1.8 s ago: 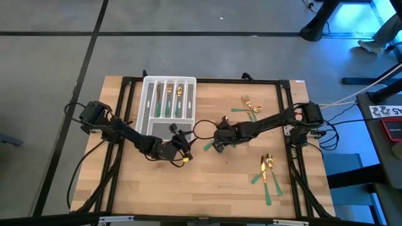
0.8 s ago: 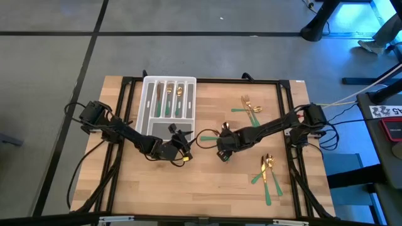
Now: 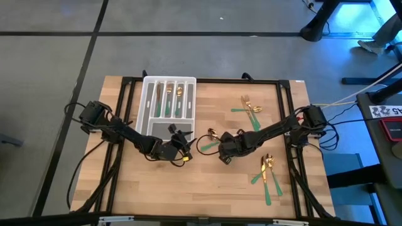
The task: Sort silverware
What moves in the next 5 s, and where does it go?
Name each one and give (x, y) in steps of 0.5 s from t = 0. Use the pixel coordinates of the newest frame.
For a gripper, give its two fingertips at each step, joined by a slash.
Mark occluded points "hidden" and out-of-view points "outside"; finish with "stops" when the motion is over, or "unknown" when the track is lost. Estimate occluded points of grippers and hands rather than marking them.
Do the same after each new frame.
gold spoon with green handle: (224, 142) (223, 144) (223, 146) (217, 150) (202, 156) (197, 157) (197, 155) (199, 153) (201, 151) (202, 151) (207, 151)
robot's left gripper: (194, 132)/(197, 138) (193, 130)/(196, 136) (205, 137)/(208, 143) (206, 133)/(209, 138) (184, 144)/(187, 150) (182, 147)/(183, 151) (178, 144)/(180, 147) (167, 148)/(169, 151) (174, 155)/(176, 157) (176, 156)/(178, 158) (180, 165)/(181, 168)
robot's right gripper: (229, 147)/(229, 147) (225, 139)/(225, 138) (210, 132)/(210, 132) (210, 139)/(210, 139) (203, 162)/(202, 156) (199, 160)/(197, 155) (198, 156)/(198, 156) (200, 152)/(200, 152) (197, 155)/(197, 152) (197, 152)/(198, 148) (202, 154)/(202, 153)

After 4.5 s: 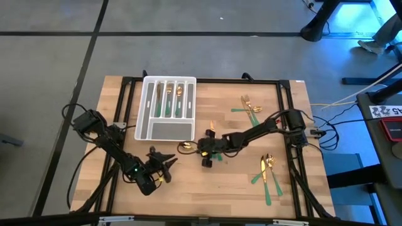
gold spoon with green handle: (202, 151) (207, 151) (219, 143) (225, 137) (225, 134) (224, 135) (214, 128) (187, 98) (180, 93) (181, 96) (180, 98)
robot's left gripper: (176, 156)/(178, 158) (180, 165)/(181, 168) (191, 150)/(192, 152) (212, 126)/(216, 135) (214, 119)/(220, 128) (216, 125)/(217, 126) (208, 120)/(208, 121) (179, 80)/(179, 80) (179, 83)/(179, 83) stops
robot's right gripper: (197, 152)/(198, 148) (202, 154)/(202, 153) (221, 143)/(221, 142) (224, 131)/(224, 131) (223, 131)/(223, 130) (221, 134)/(221, 133) (222, 137)/(224, 133) (226, 140)/(230, 133) stops

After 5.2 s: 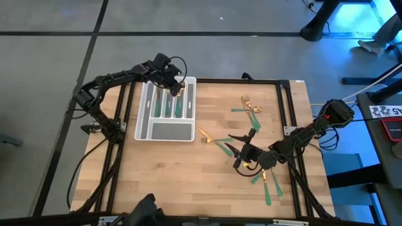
robot's left gripper: (181, 87)/(181, 87) (179, 87)/(180, 89) (175, 80)/(178, 83) (201, 114)/(202, 118) (203, 146)/(203, 149) (190, 131)/(192, 133) (177, 131)/(179, 133) (180, 131)/(182, 134) stops
robot's right gripper: (225, 143)/(228, 136) (225, 143)/(228, 136) (232, 142)/(235, 135) (233, 148)/(235, 140) (221, 141)/(223, 134) (222, 138)/(222, 138) (218, 138)/(218, 138) (218, 138)/(219, 134) (214, 138)/(215, 135) (214, 143)/(214, 143) (218, 145)/(218, 144)

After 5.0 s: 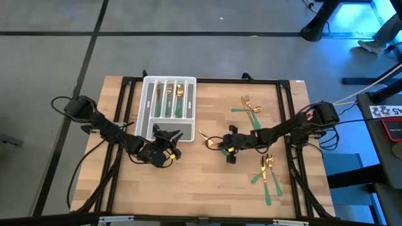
gold fork with green handle: (219, 143) (217, 145) (216, 146) (215, 145) (214, 145) (211, 147) (211, 148) (212, 148) (206, 153) (201, 158) (200, 159)
gold knife with green handle: (214, 144) (213, 148) (212, 149) (212, 149) (212, 149) (213, 149) (212, 149) (212, 148) (208, 153) (206, 159) (205, 159)
robot's left gripper: (181, 131)/(183, 133) (181, 131)/(183, 133) (181, 131)/(183, 133) (181, 131)/(183, 133) (181, 131)/(183, 133) (181, 132)/(183, 134) (181, 131)/(183, 133) (181, 131)/(183, 133) (181, 133)/(183, 135) (176, 139)/(177, 142) (174, 140)/(176, 142)
robot's right gripper: (218, 145)/(218, 144) (216, 146)/(216, 142) (217, 146)/(217, 142) (216, 149)/(216, 146) (215, 146)/(215, 145) (212, 144)/(212, 144) (208, 155)/(206, 149) (209, 156)/(207, 152) (200, 160)/(199, 159) (192, 164)/(190, 160) (199, 162)/(196, 157)

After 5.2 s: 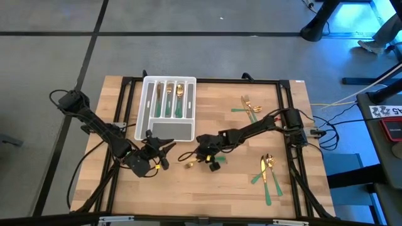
gold fork with green handle: (200, 159) (203, 155) (211, 150) (211, 149) (210, 148) (210, 147) (210, 147) (194, 150) (168, 152) (163, 153) (158, 154)
gold knife with green handle: (205, 158) (206, 154) (212, 150) stops
robot's left gripper: (174, 140)/(176, 142) (174, 140)/(176, 142) (175, 141)/(176, 143) (184, 146)/(185, 149) (201, 142)/(204, 150) (199, 133)/(203, 140) (203, 141)/(204, 142) (203, 147)/(203, 147) (173, 165)/(173, 165) (158, 149)/(161, 154) (159, 148)/(161, 153)
robot's right gripper: (198, 161)/(197, 158) (201, 155)/(201, 154) (211, 146)/(211, 146) (206, 151)/(206, 151) (205, 144)/(205, 144) (206, 142)/(206, 142) (205, 146)/(205, 145) (205, 151)/(206, 146) (211, 153)/(211, 147) stops

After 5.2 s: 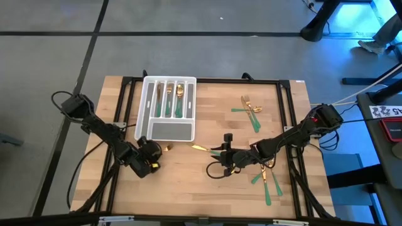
gold fork with green handle: (156, 154) (167, 143) (177, 132) (172, 107) (168, 100) stops
robot's left gripper: (161, 152)/(162, 156) (162, 165)/(162, 165) (184, 148)/(184, 148) (180, 98)/(180, 98) (168, 91)/(168, 91) (168, 95)/(168, 95) (166, 91)/(170, 92) (182, 112)/(183, 114) (181, 126)/(182, 126) (184, 127)/(184, 128) (182, 130)/(183, 131)
robot's right gripper: (211, 156)/(211, 149) (225, 158)/(225, 152) (230, 155)/(231, 150) (234, 153)/(235, 147) (234, 151)/(235, 146) (234, 151)/(235, 145) (234, 151)/(235, 146) (228, 150)/(229, 144) (213, 155)/(214, 146) (208, 154)/(209, 148) (212, 158)/(212, 156)

